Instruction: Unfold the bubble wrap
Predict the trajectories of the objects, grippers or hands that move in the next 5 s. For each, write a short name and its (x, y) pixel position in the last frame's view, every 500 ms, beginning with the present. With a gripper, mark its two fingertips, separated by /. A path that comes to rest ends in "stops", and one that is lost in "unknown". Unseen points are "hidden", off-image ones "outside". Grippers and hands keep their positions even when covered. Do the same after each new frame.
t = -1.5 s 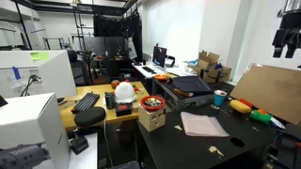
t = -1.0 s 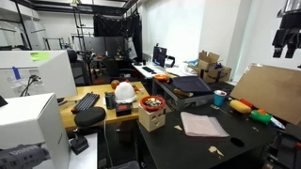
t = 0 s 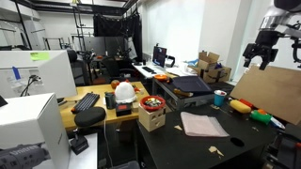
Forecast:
gripper: (261, 70)/(247, 67) (247, 83)/(232, 81) (239, 89)/(226, 88) (232, 100)/(221, 99) (224, 112)/(214, 110) (219, 122)/(209, 120) (217, 126)/(207, 123) (214, 122)/(204, 117) (210, 119)/(201, 113) (210, 122)/(201, 117) (209, 120)/(201, 116)

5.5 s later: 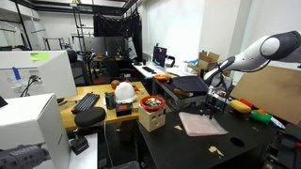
pink bubble wrap sheet: (201, 125) (200, 125) (200, 125) (199, 125) (198, 125) (197, 126) (197, 126) stops
gripper: (210, 119)/(202, 116) (211, 123)/(203, 120) (211, 124)/(203, 121) (210, 123)/(202, 119) (208, 122)/(201, 119) (208, 123)/(200, 119) (207, 123)/(200, 120) (206, 124)/(199, 121) (206, 124)/(199, 121) (204, 123)/(202, 122) (203, 120)/(203, 120)

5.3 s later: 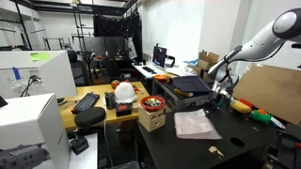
pink bubble wrap sheet: (195, 125) (212, 125) (229, 124) (239, 119) (226, 119) (219, 122) (216, 126) (210, 134) (207, 140) stops
gripper: (207, 117)/(207, 117) (224, 116)/(224, 116) (240, 111)/(240, 111) (243, 97)/(243, 97) (223, 98)/(223, 98) (219, 107)/(219, 108) (217, 114)/(217, 114) (209, 119)/(208, 121) (209, 108)/(206, 115) (219, 106)/(215, 112) (221, 112)/(215, 117)

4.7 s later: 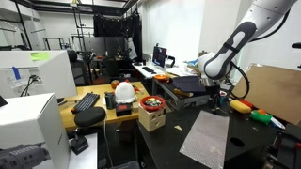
pink bubble wrap sheet: (207, 139) (207, 139) (207, 139) (207, 139) (204, 138) (203, 134) (204, 130) (206, 128) stops
gripper: (219, 108)/(215, 114) (223, 114)/(215, 118) (222, 117)/(211, 117) (218, 123)/(206, 122) (217, 125)/(205, 123) (217, 124)/(205, 120) (222, 124)/(209, 120) (225, 123)/(212, 118) (233, 114)/(218, 111) (230, 99)/(216, 99) (221, 89)/(209, 92)

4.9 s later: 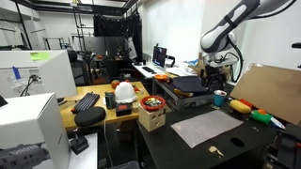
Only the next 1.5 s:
gripper: (222, 91)/(210, 94) (224, 81)/(211, 84) (231, 71)/(219, 72) (238, 60)/(227, 60)

